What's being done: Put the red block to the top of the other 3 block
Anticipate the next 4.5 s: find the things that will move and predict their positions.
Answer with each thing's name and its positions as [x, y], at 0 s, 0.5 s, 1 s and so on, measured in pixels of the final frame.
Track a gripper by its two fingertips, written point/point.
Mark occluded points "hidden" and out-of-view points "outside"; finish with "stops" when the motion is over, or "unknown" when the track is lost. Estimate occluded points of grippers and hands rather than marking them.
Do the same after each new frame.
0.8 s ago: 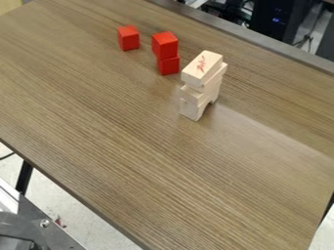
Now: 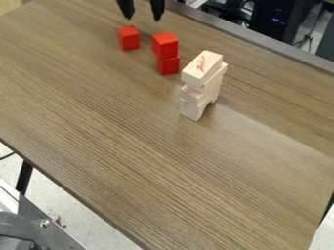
red cube: [128, 38] [128, 38] [131, 36] [133, 33] [141, 21] [153, 1] [148, 1] [157, 13] [161, 23] [161, 28]
black robot gripper: [129, 19]/[157, 21] [118, 31]/[148, 34] [119, 32]/[146, 34] [122, 30]/[146, 30] [130, 20]/[152, 19] [142, 2]/[164, 0] outside [149, 11]/[173, 15] [150, 18]/[175, 22] [150, 23]/[176, 28]

